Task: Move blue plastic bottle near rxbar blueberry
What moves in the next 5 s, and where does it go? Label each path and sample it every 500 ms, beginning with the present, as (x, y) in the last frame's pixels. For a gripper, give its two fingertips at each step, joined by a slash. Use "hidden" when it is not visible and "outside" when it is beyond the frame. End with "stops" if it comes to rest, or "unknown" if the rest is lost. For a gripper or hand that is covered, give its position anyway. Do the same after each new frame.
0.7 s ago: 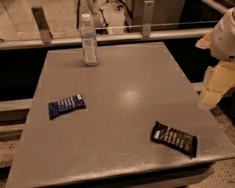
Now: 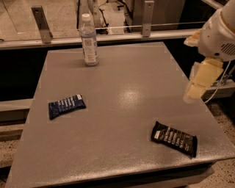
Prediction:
clear plastic water bottle with blue and white label: (89, 41) (89, 41) (89, 41) (89, 41) (89, 41) (89, 41) (89, 41) (90, 41) (91, 40) (92, 35) (92, 33)
robot gripper with yellow fingers: (187, 100)/(185, 42) (153, 86)/(158, 36) (133, 79)/(143, 33) (121, 76)/(133, 33) (104, 68)/(120, 32) (90, 62)/(104, 32) (81, 56)/(94, 32) (77, 51)/(87, 33) (77, 45)/(83, 36) (80, 39)/(83, 32) (80, 38)/(84, 30)

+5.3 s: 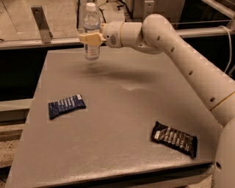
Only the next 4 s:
clear plastic water bottle with blue and white label: (92, 33) (86, 41) (78, 52) (69, 62) (64, 68) (62, 69) (60, 71) stops
robot gripper with yellow fingers: (80, 38)/(83, 30) (74, 46)/(78, 38) (65, 57)/(69, 48) (56, 68)/(61, 57) (51, 75)/(57, 63) (49, 78)/(54, 66) (47, 85)/(53, 66) (60, 87)/(73, 51) (83, 73)/(99, 32)

